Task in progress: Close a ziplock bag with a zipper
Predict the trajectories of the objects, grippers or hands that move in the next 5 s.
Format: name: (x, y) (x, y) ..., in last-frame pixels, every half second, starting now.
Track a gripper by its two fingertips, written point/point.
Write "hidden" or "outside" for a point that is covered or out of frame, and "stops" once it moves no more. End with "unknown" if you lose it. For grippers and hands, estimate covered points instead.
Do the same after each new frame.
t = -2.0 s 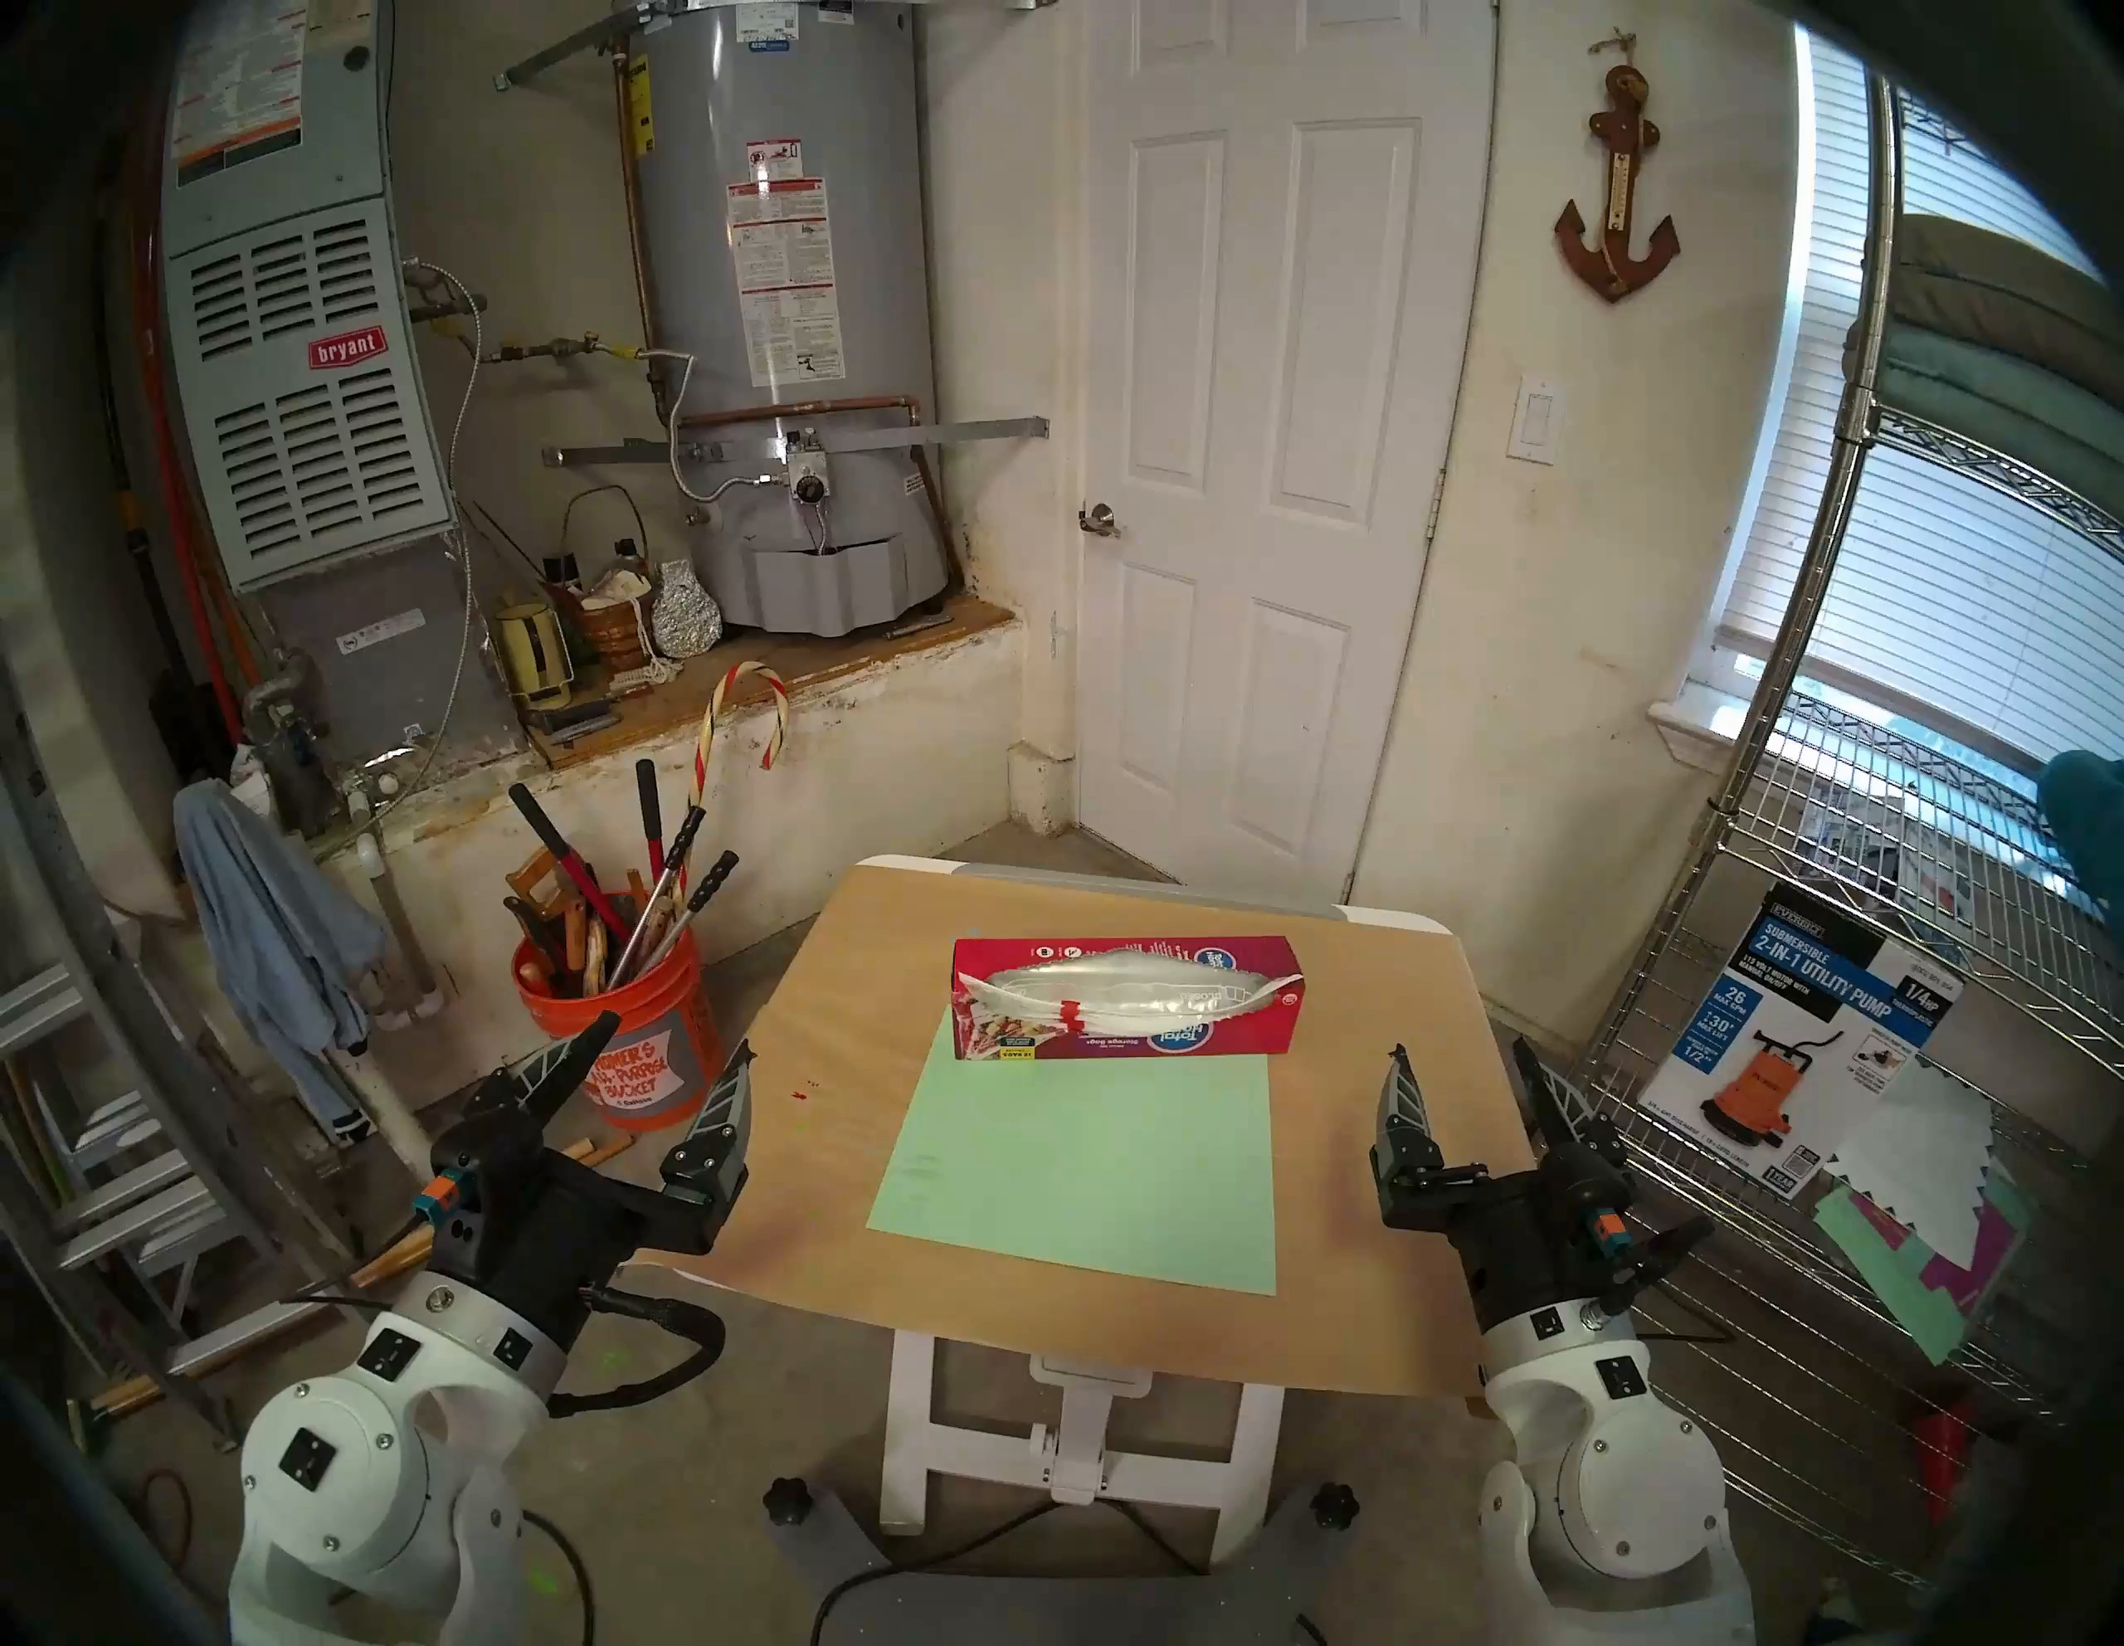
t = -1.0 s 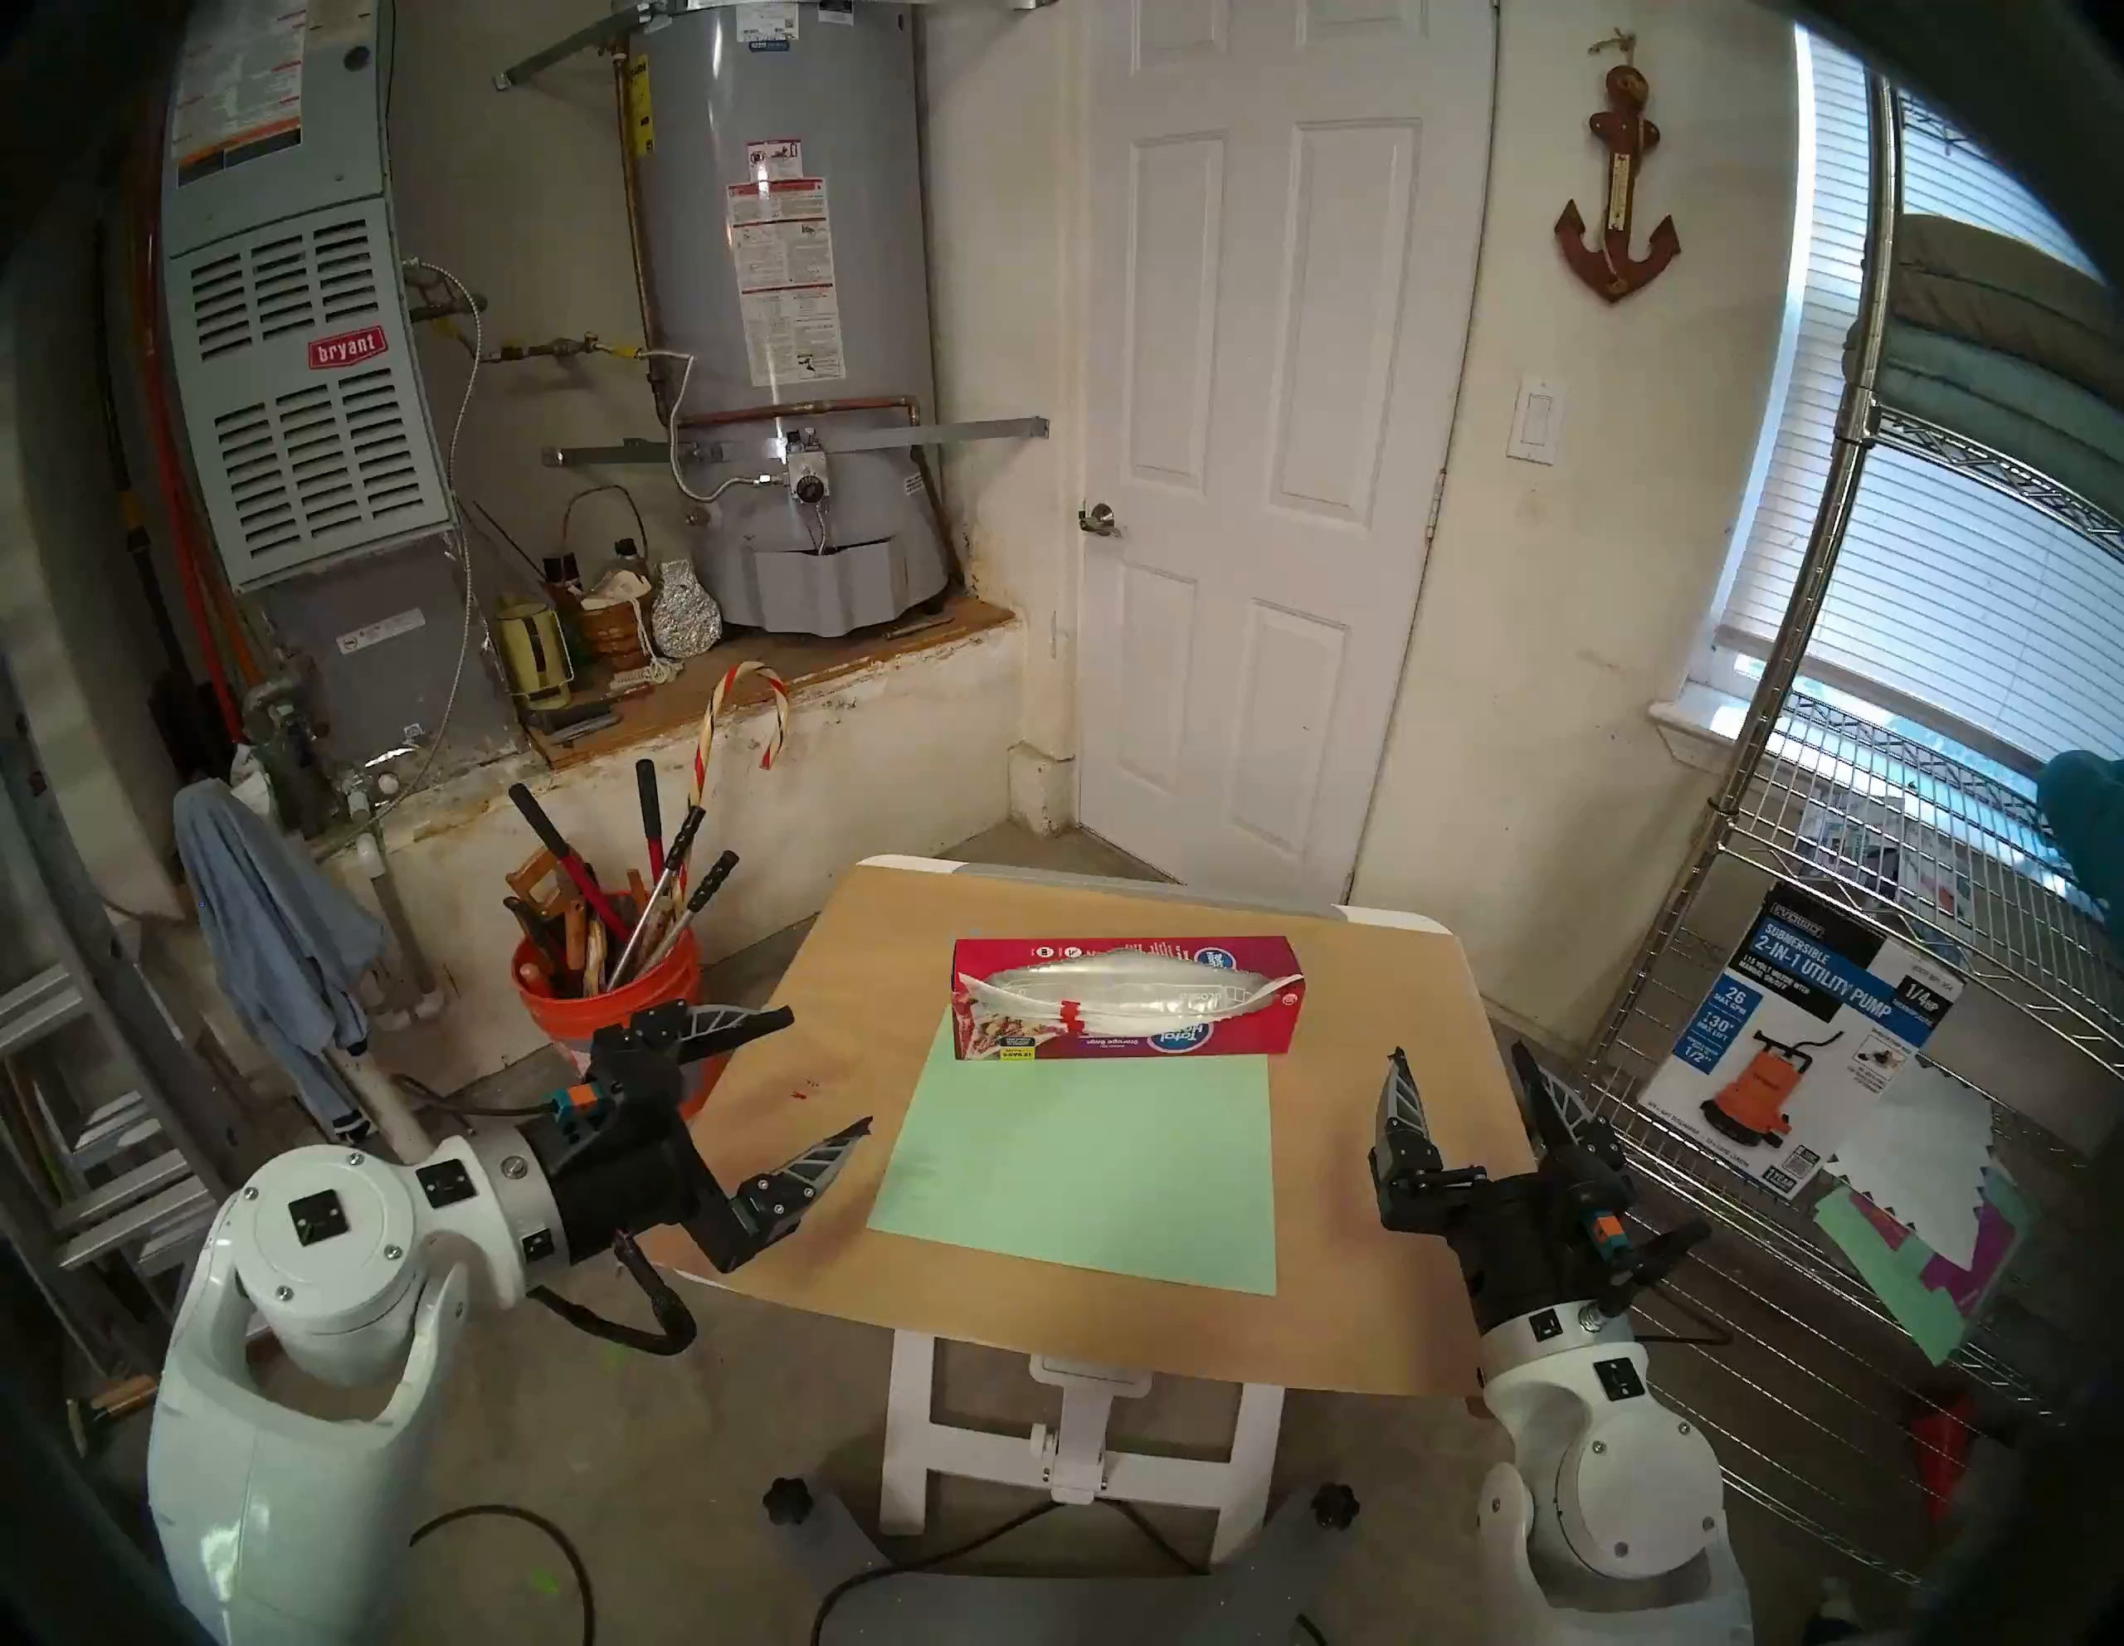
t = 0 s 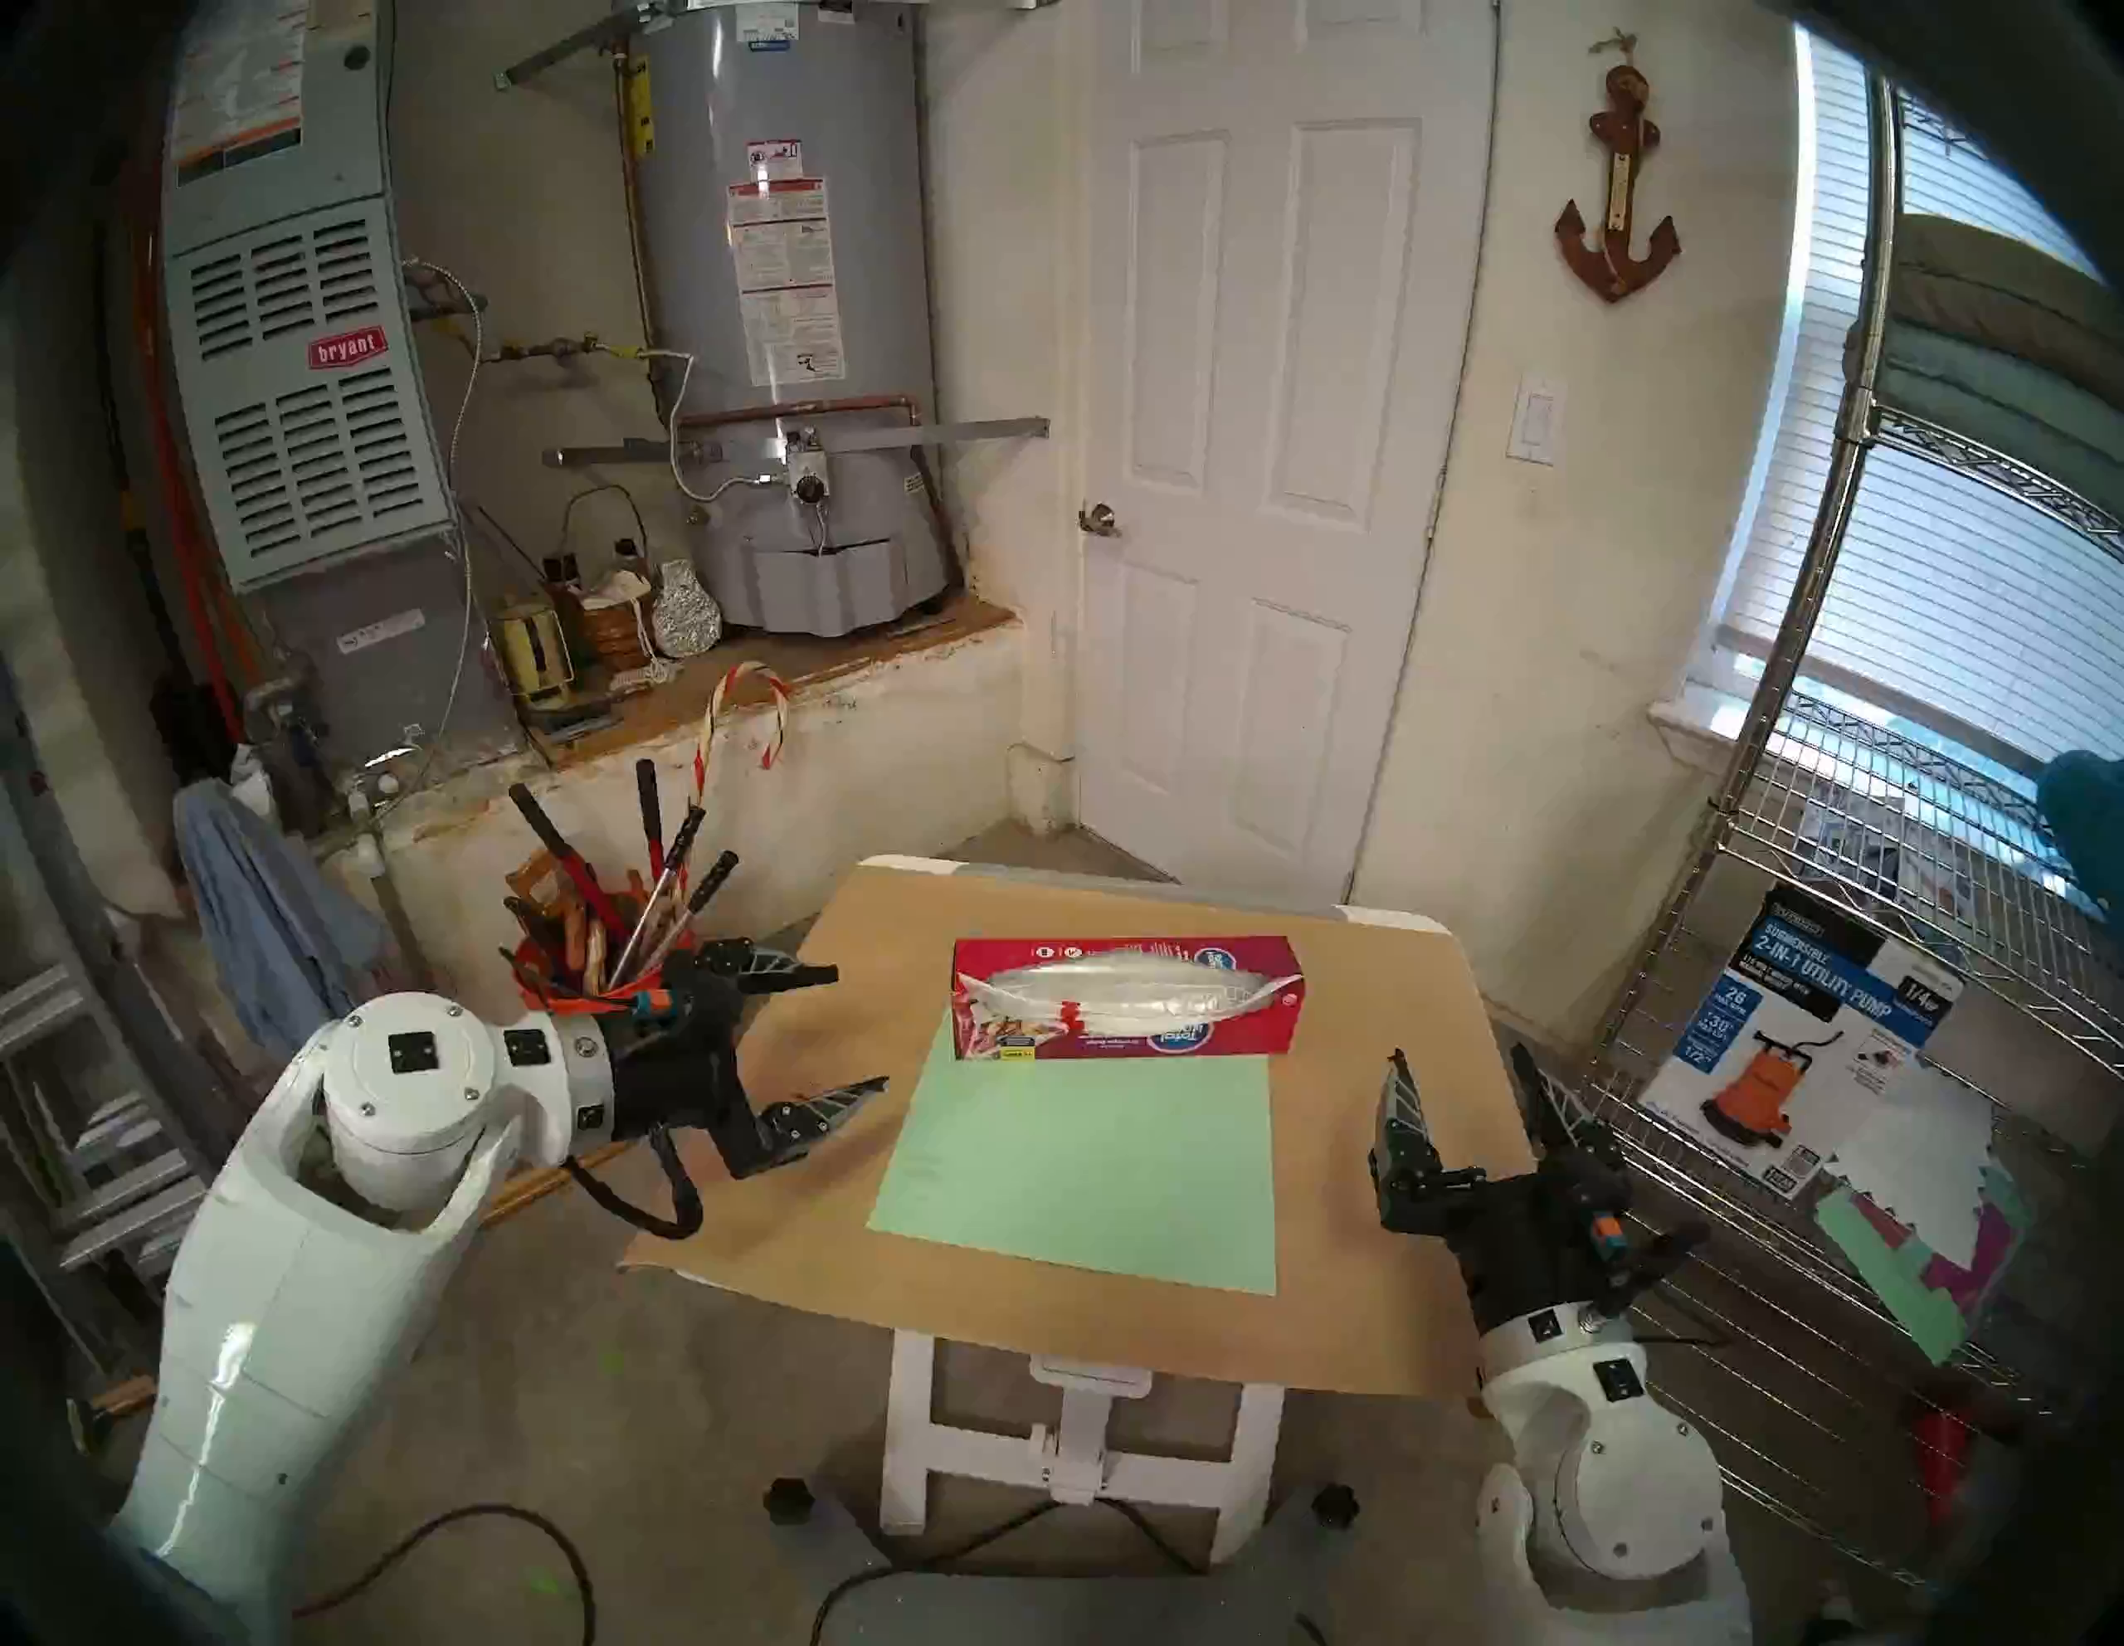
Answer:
robot's left gripper: (832, 978)/(877, 1074) (881, 948)/(923, 1043) (950, 940)/(987, 1033) (985, 946)/(1010, 1025) (1012, 962)/(1020, 1013) (989, 940)/(995, 1003) (994, 959)/(1000, 1030) (1003, 968)/(1007, 1016) (1008, 983)/(1009, 999) stops
robot's right gripper: (1509, 1054)/(1395, 1054) (1508, 1056)/(1394, 1055) (1508, 1056)/(1394, 1055) (1508, 1055)/(1394, 1055) (1509, 1054)/(1395, 1054) (1510, 1053)/(1395, 1053) (1510, 1053)/(1395, 1052) (1510, 1053)/(1395, 1052) (1510, 1053)/(1395, 1052) (1477, 1038)/(1363, 1048) (1346, 955)/(1239, 1010)

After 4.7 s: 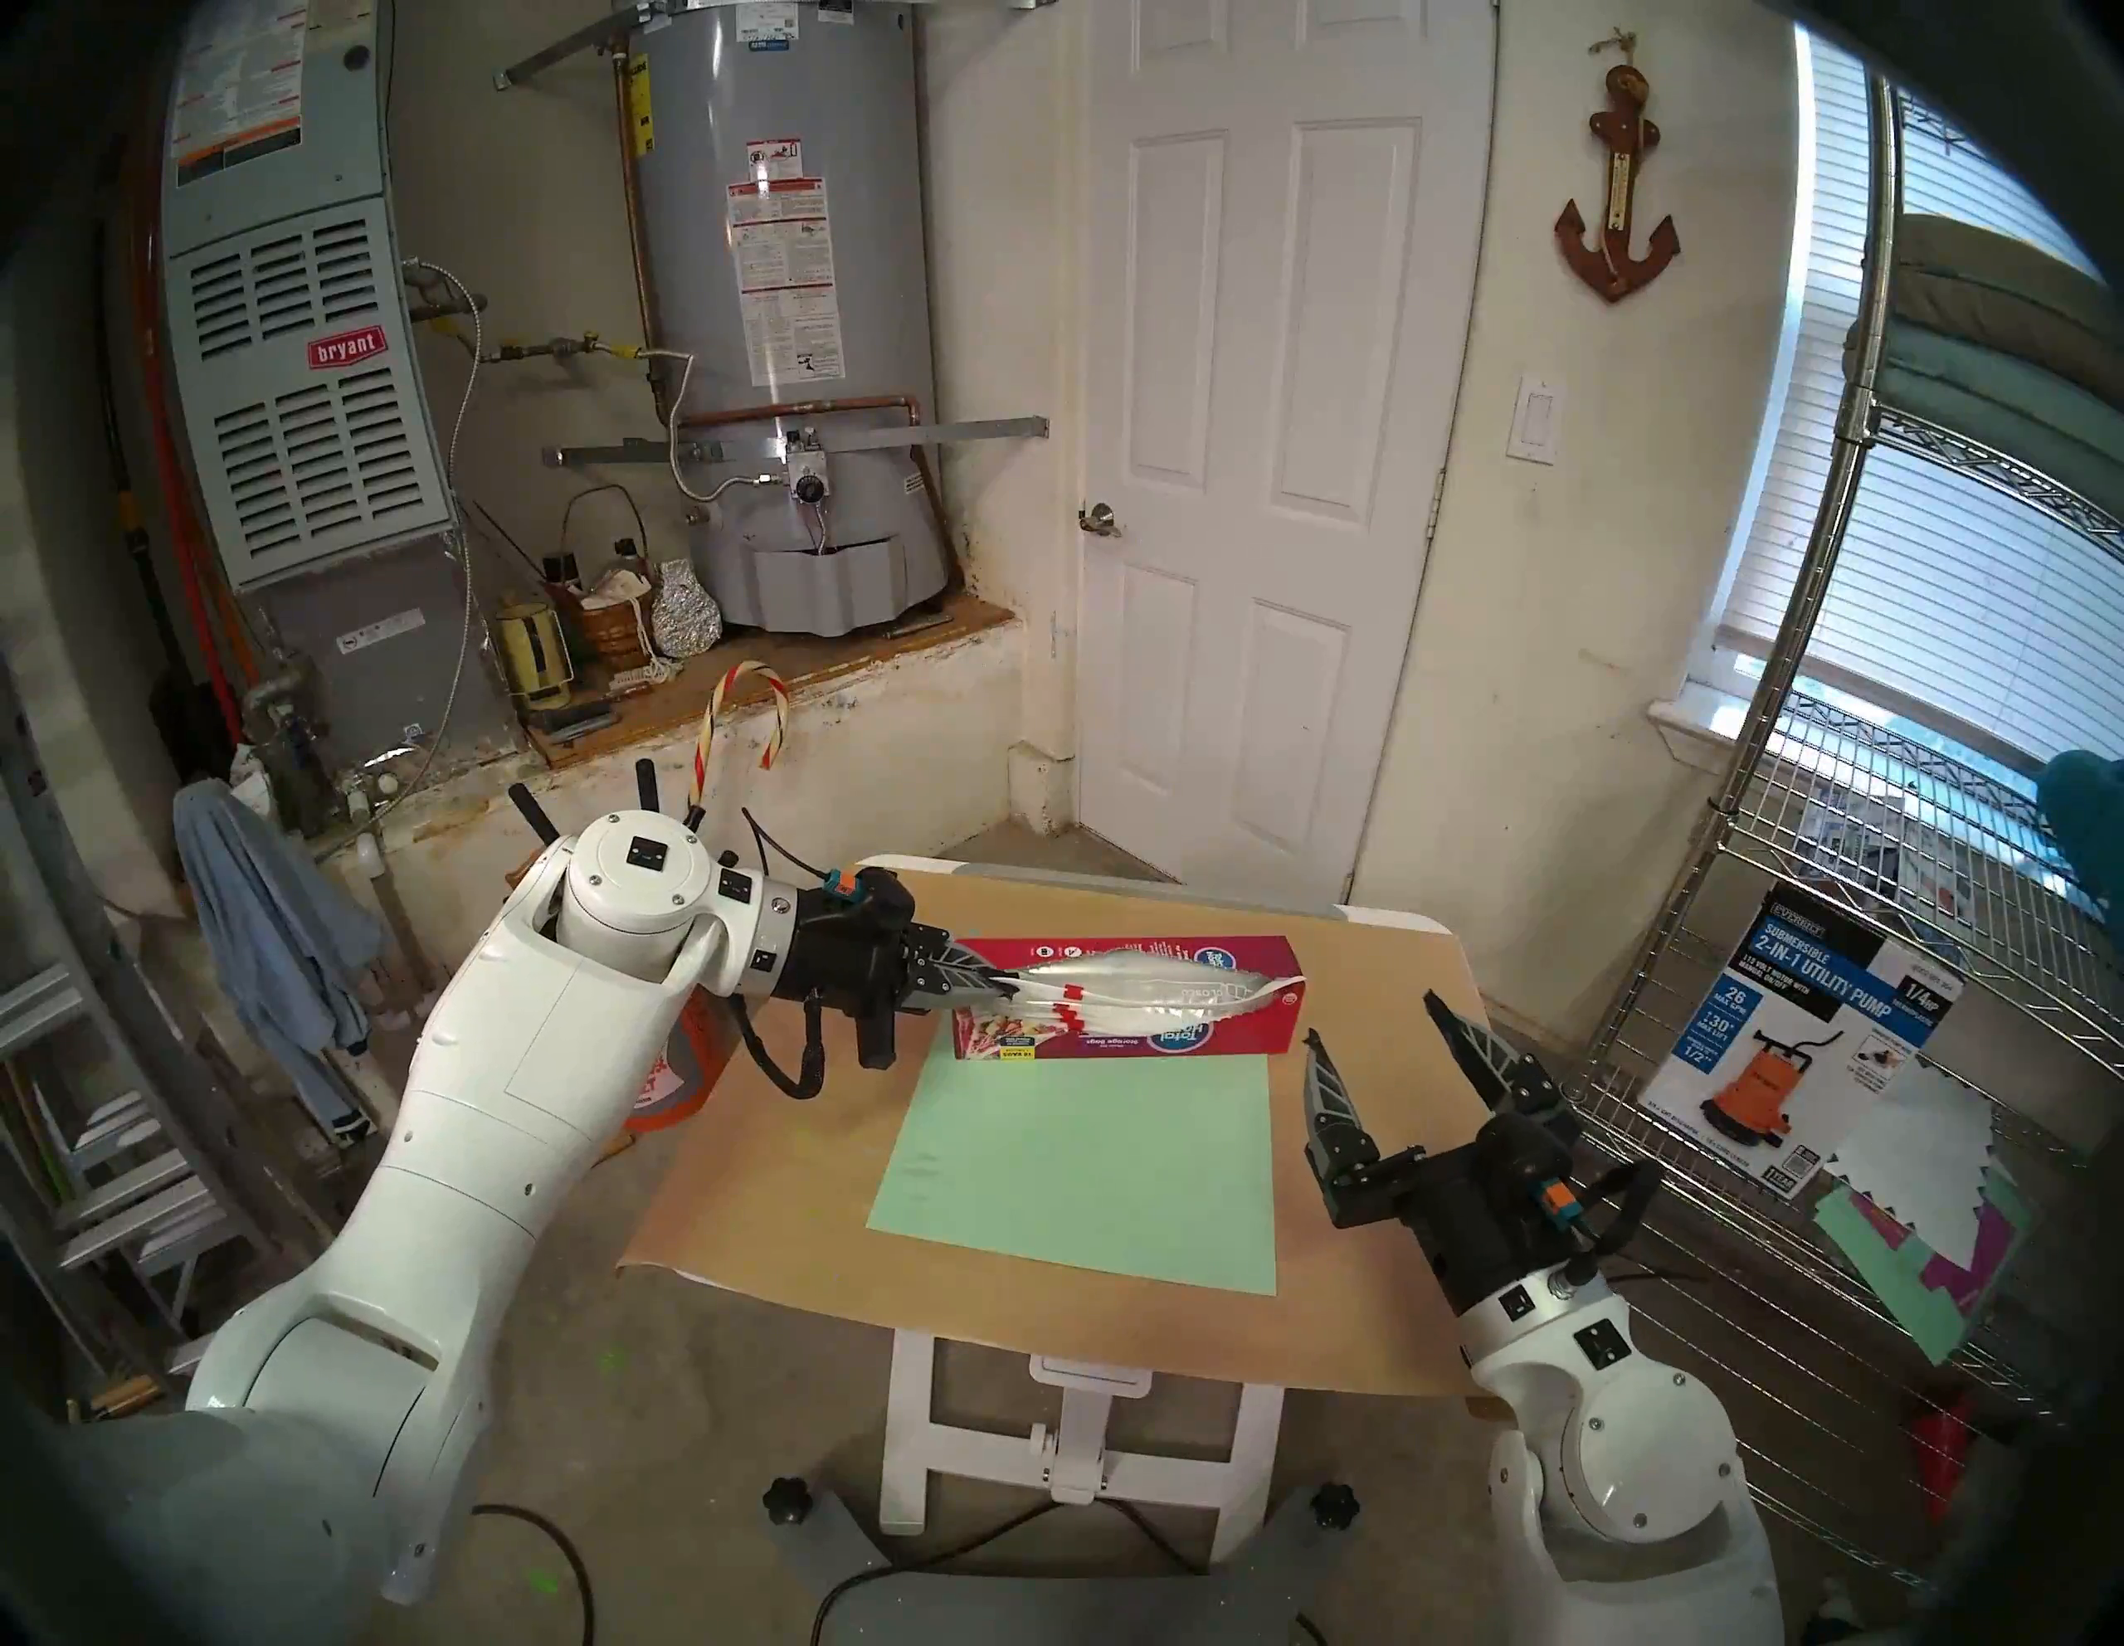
robot's right gripper: (1426, 1005)/(1313, 1035) (1290, 942)/(1188, 1005) (1166, 949)/(1073, 1017) (1126, 956)/(1052, 1042) (1077, 970)/(1023, 1066) (1053, 944)/(1010, 1041) (1041, 950)/(1021, 1016) (1055, 951)/(1038, 1016) (1061, 962)/(1046, 1017) stops

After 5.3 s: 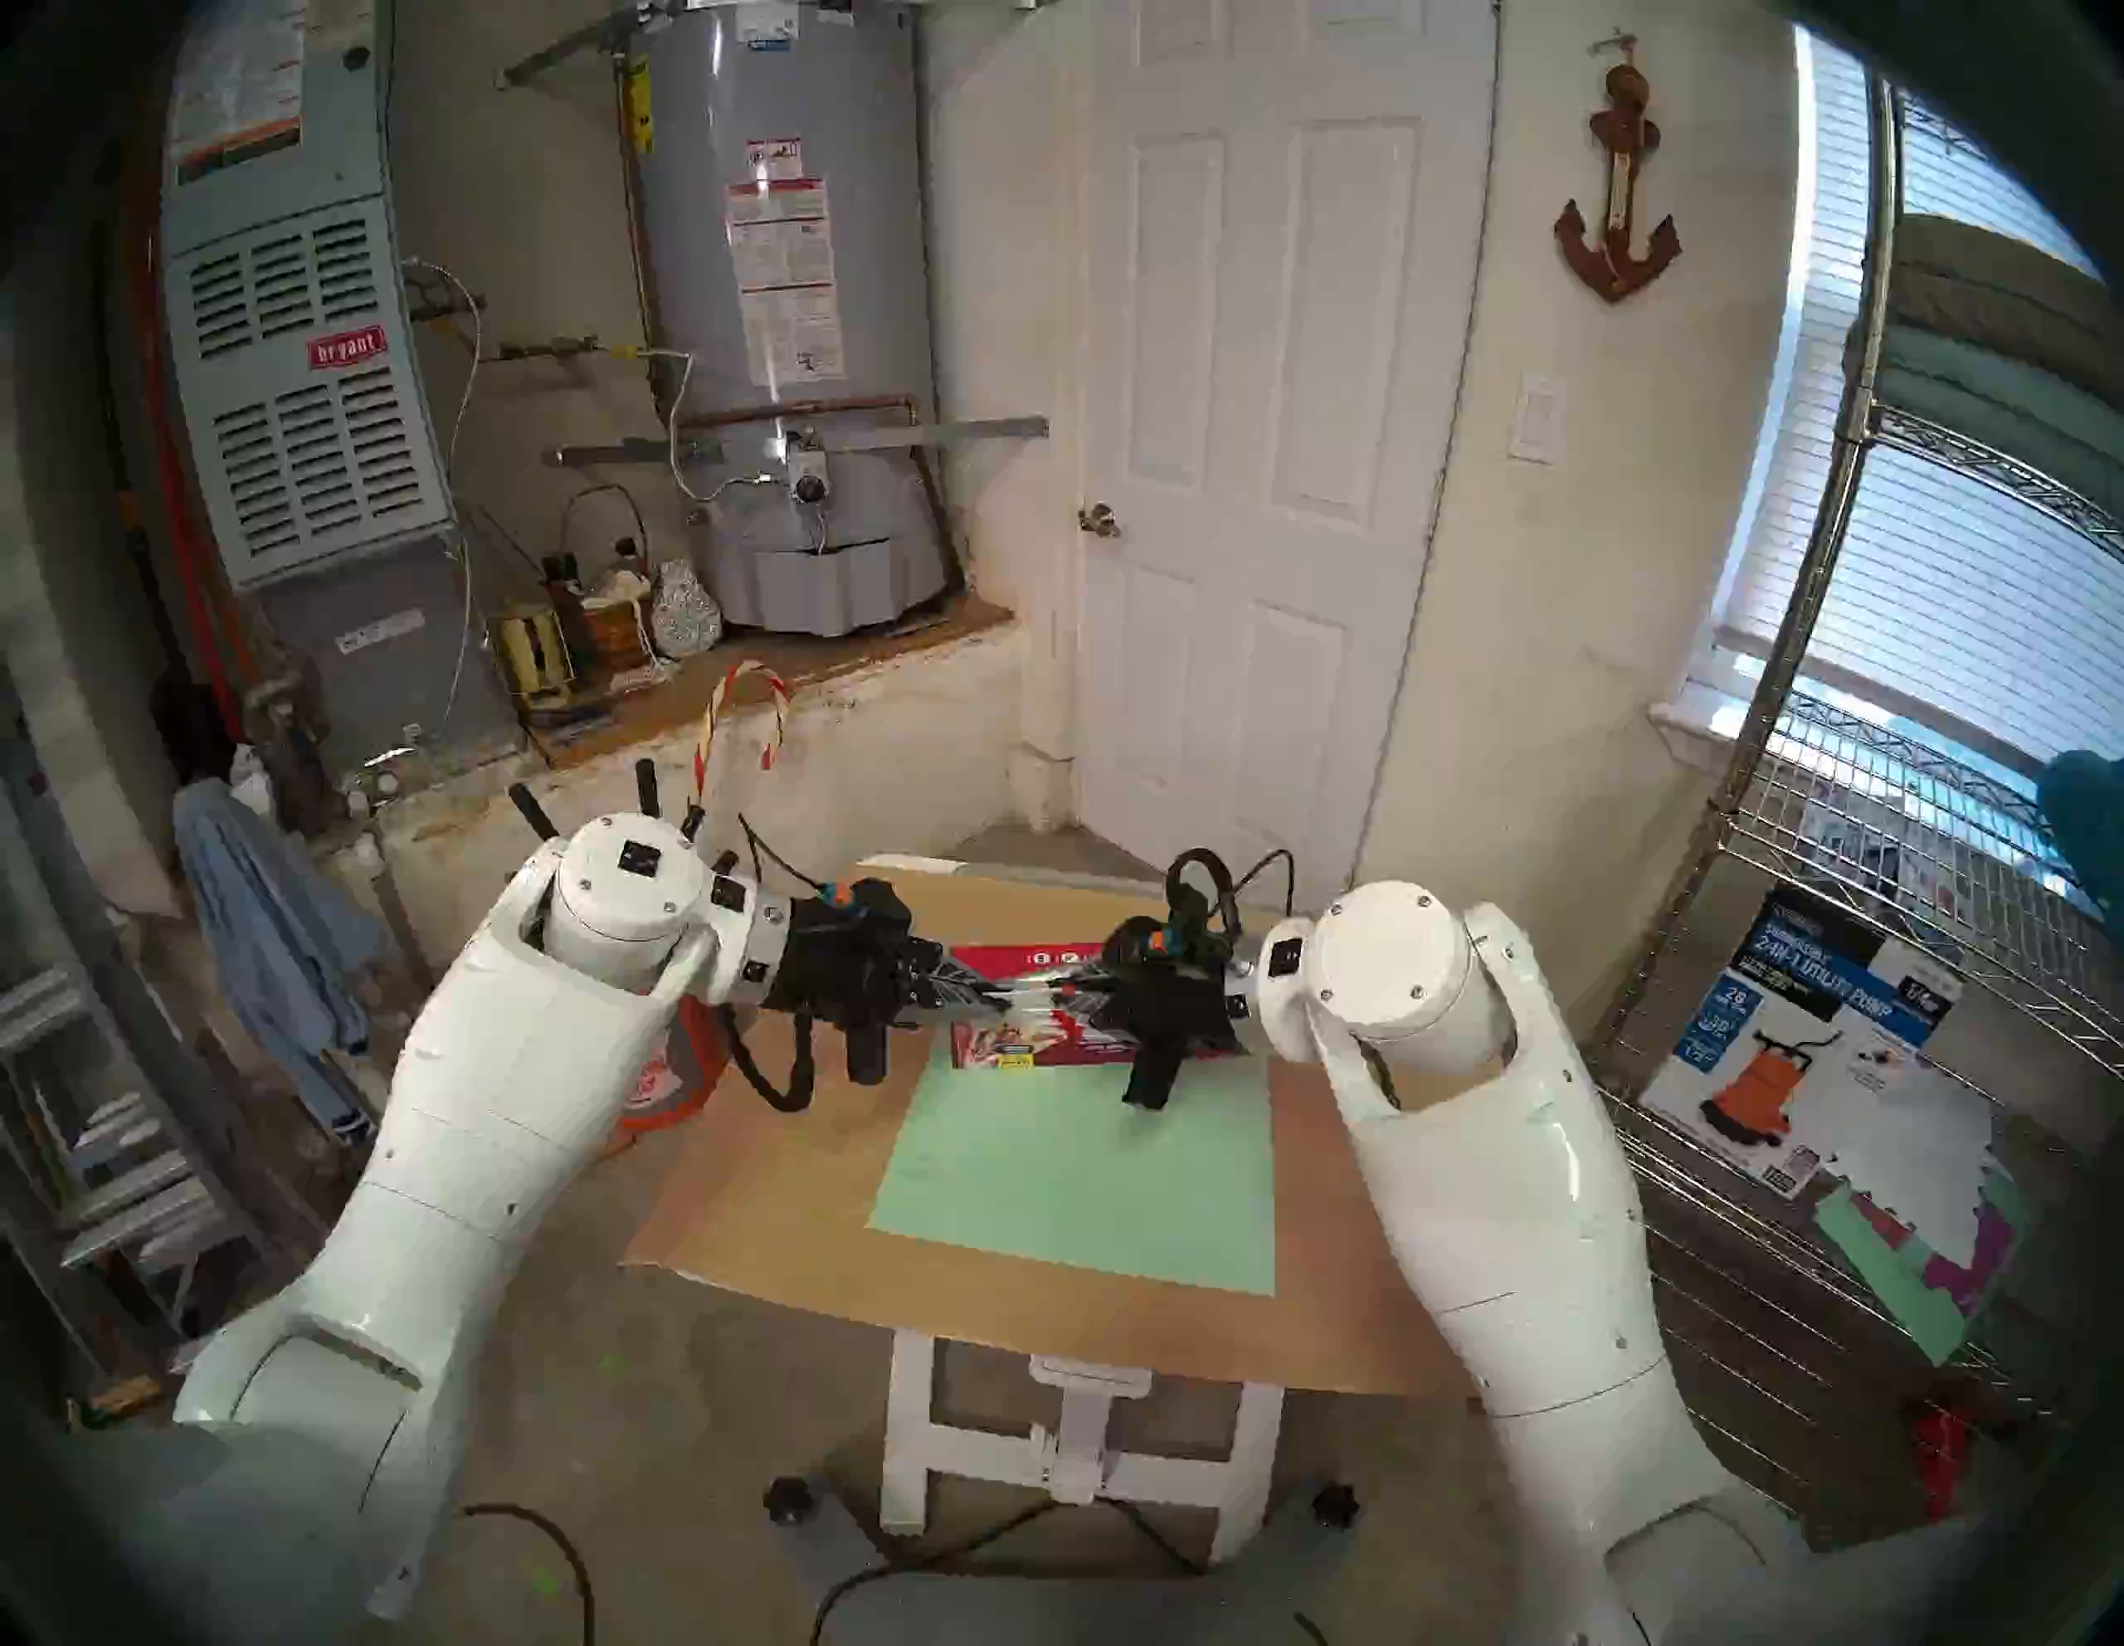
red zipper slider: (1062, 999) (1085, 997) (1107, 994) (1142, 991) (1225, 985) (1264, 981) (1272, 987) (1264, 1003) stops
robot's left gripper: (999, 999)/(1000, 1002) (998, 995)/(998, 998) (995, 990)/(995, 994) (984, 989)/(985, 992) (971, 986)/(971, 989) (971, 989)/(972, 992) (949, 992)/(949, 995) (946, 993)/(946, 996) (948, 946)/(955, 992) (876, 832)/(916, 923) (822, 783)/(895, 853)
robot's right gripper: (1064, 975)/(1054, 1009) (1061, 991)/(1060, 995) (1080, 987)/(1080, 991) (1140, 985)/(1139, 989) (1228, 980)/(1228, 983) (1270, 977)/(1270, 980) (1326, 971)/(1326, 974) (1336, 887)/(1307, 977) (1433, 791)/(1364, 852) (1518, 799)/(1433, 831) (1574, 835)/(1482, 849)

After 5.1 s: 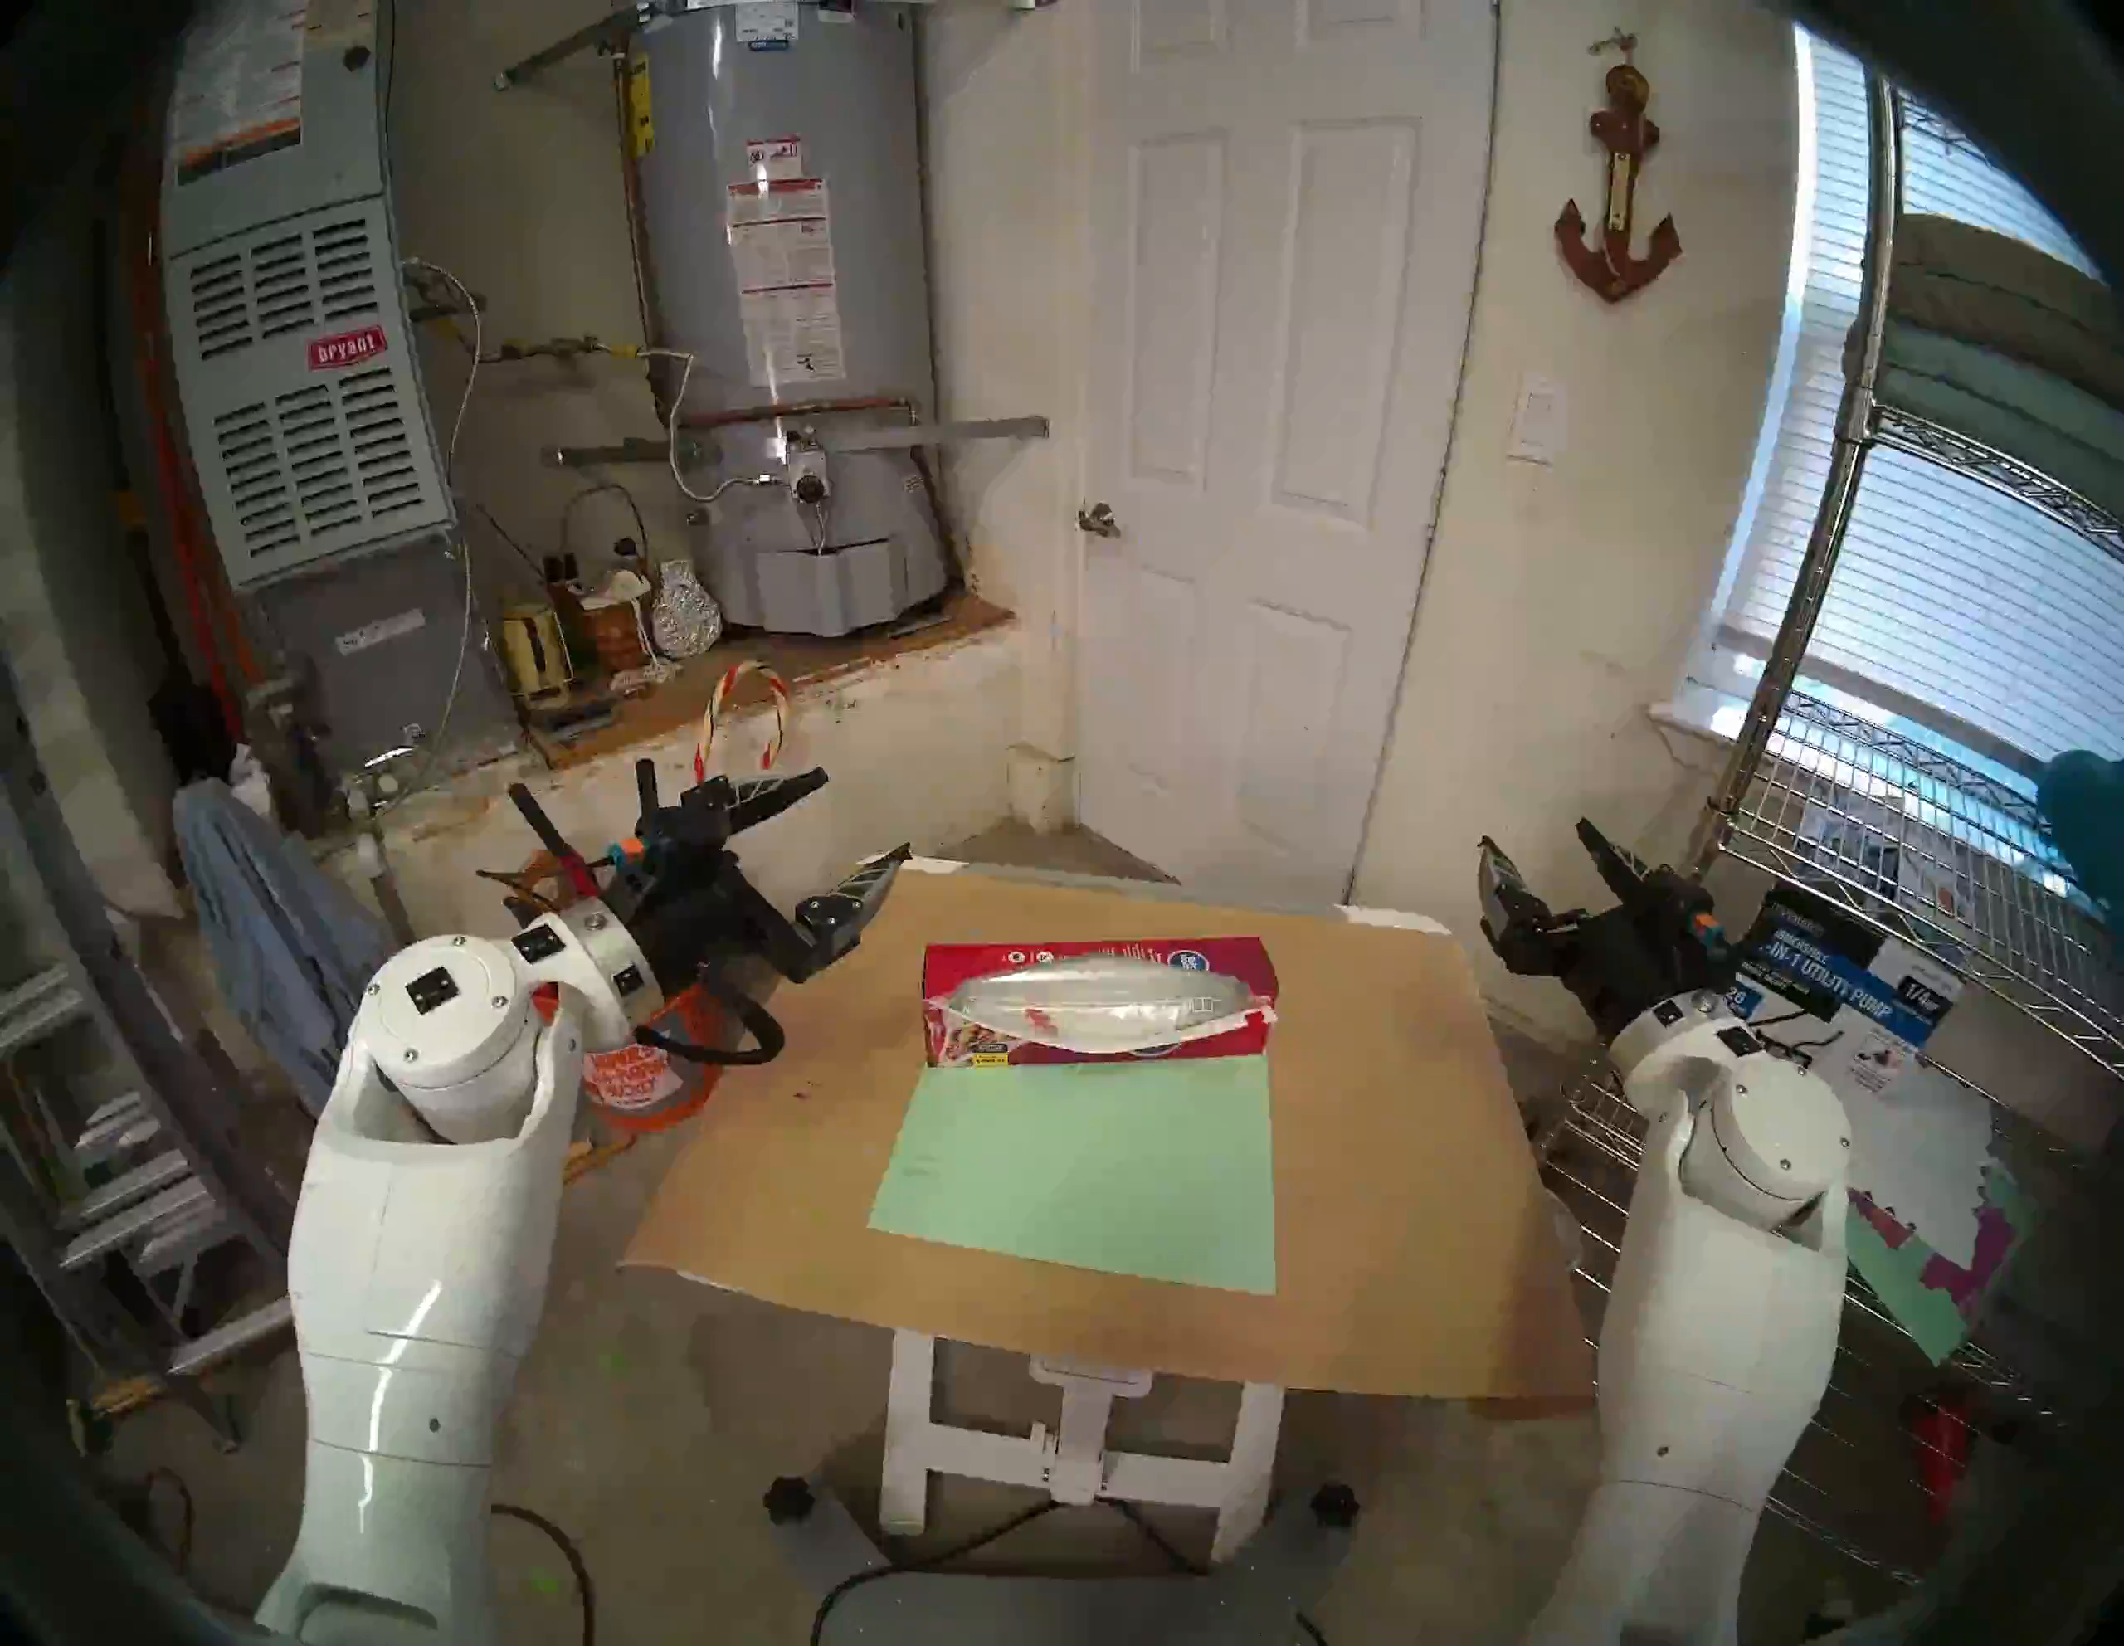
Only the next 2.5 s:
robot's left gripper: (821, 780)/(899, 845) (797, 758)/(893, 801) (789, 766)/(895, 790) (748, 757)/(859, 774) stops
robot's right gripper: (1580, 830)/(1487, 841) (1573, 782)/(1473, 780) (1539, 755)/(1430, 756) (1591, 772)/(1477, 761) stops

